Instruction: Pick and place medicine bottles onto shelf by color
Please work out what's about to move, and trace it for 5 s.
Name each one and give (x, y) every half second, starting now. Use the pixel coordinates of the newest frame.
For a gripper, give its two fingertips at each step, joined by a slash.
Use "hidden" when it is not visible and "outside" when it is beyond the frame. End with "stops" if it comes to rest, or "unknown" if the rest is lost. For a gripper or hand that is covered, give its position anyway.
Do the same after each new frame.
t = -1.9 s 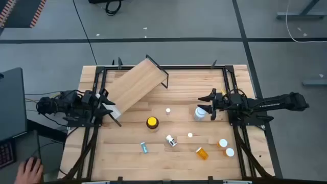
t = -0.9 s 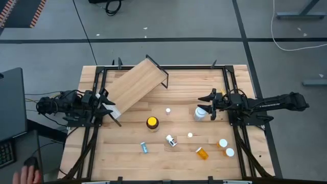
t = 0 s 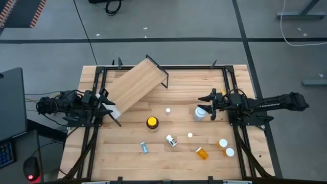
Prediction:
robot's left gripper: (116, 105)/(114, 111) (116, 105)/(114, 111) (116, 104)/(114, 111) (115, 104)/(113, 110) (118, 96)/(117, 103) (146, 99)/(147, 111) (153, 111)/(156, 123) (151, 113)/(154, 125) (151, 115)/(154, 126) (153, 116)/(155, 125) (153, 113)/(156, 120)

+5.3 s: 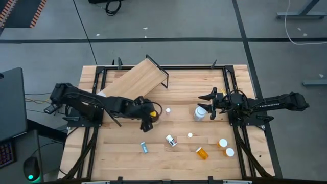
brown bottle with yellow cap: (154, 117) (144, 108) (133, 101) (120, 96) (109, 92) (106, 90) (105, 91) stops
robot's left gripper: (152, 110)/(154, 117) (140, 100)/(143, 107) (126, 93)/(130, 99) (114, 89)/(120, 95) (104, 83)/(111, 89) (102, 80)/(109, 84) (99, 82)/(107, 86) (99, 84)/(107, 87) (98, 83)/(107, 87) (97, 77)/(107, 82) (114, 68)/(122, 75)

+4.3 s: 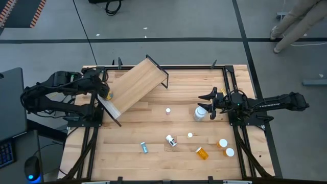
large white bottle: (200, 113) (200, 113) (200, 113) (200, 113) (200, 113) (200, 113) (200, 111) (195, 102) (180, 88) (163, 78) (152, 68)
robot's left gripper: (97, 81)/(107, 86) (106, 70)/(115, 76) (126, 76)/(132, 86) (136, 82)/(144, 93) (138, 92)/(145, 103) (139, 94)/(146, 105) (142, 89)/(150, 99) (143, 88)/(150, 99) (143, 92)/(149, 104) (141, 94)/(148, 106) (141, 96)/(147, 108)
robot's right gripper: (197, 103)/(198, 97) (197, 103)/(198, 97) (197, 106)/(197, 100) (196, 110)/(196, 101) (196, 115)/(197, 105) (196, 115)/(197, 105) (196, 112)/(196, 105) (192, 102)/(193, 95) (174, 87)/(177, 79) (156, 78)/(159, 70) (145, 67)/(148, 60)

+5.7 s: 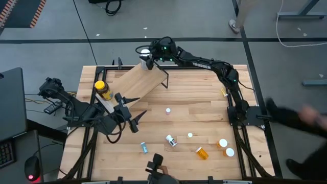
large white bottle: (146, 60) (140, 74) (136, 78) (132, 81) (133, 87) (134, 87) (135, 84) stops
robot's left gripper: (141, 98)/(147, 110) (140, 98)/(146, 110) (133, 98)/(139, 111) (132, 101)/(138, 114) (131, 103)/(137, 116) (131, 103)/(137, 117) (130, 102)/(136, 115) (129, 98)/(137, 110) (131, 87)/(140, 97) (129, 75)/(139, 81) (132, 73)/(142, 79)
robot's right gripper: (139, 57)/(143, 51) (134, 74)/(135, 67) (127, 87)/(127, 79) (125, 84)/(126, 75) (126, 88)/(127, 79) (128, 87)/(129, 79) (129, 87)/(130, 76) (140, 83)/(141, 72) (159, 68)/(163, 58) (167, 61)/(172, 52) (168, 61)/(172, 52)

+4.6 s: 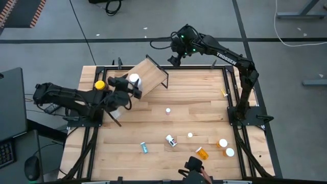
large white bottle: (136, 84) (136, 83) (136, 83) (136, 83) (136, 83) (136, 83) (136, 84) (136, 84) (136, 85) (135, 85) (133, 91)
robot's left gripper: (129, 74)/(139, 79) (133, 74)/(143, 79) (132, 73)/(142, 79) (132, 74)/(142, 79) (133, 73)/(143, 79) (134, 74)/(143, 81) (133, 76)/(143, 82) (134, 77)/(143, 84) (132, 77)/(141, 85) (131, 77)/(139, 83) (131, 80)/(138, 86)

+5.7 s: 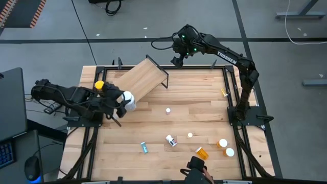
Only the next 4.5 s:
large white bottle: (128, 101) (124, 102) (119, 103) stops
robot's left gripper: (125, 92)/(130, 100) (117, 93)/(123, 101) (115, 96)/(121, 104) (113, 95)/(119, 103) stops

